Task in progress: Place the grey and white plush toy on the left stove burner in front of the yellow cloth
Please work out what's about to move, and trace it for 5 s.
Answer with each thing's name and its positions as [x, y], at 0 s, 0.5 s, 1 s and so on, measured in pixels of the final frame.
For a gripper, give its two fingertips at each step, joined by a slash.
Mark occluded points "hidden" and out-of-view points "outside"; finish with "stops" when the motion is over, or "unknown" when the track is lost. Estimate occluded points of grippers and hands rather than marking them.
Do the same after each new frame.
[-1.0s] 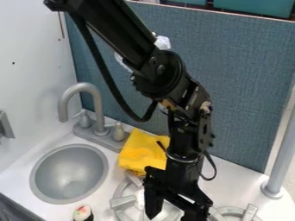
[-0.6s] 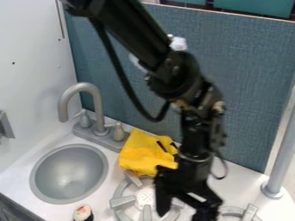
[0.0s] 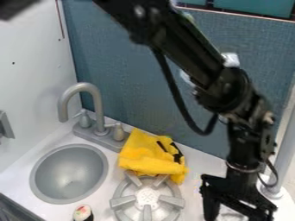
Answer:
grey and white plush toy: hidden hidden hidden [215, 216] [160, 196] [143, 187] [137, 190] [134, 199] [131, 203] [132, 208] [132, 208]
black robot gripper: [210, 219]/[253, 219] [231, 219]/[271, 219] [234, 219]/[260, 219] [210, 214]/[237, 219] [151, 190]/[177, 199] [134, 183]/[158, 189] [128, 186]/[152, 190] [123, 196]/[148, 199] [117, 198]/[145, 200] [117, 193]/[151, 192] [120, 185]/[157, 186]

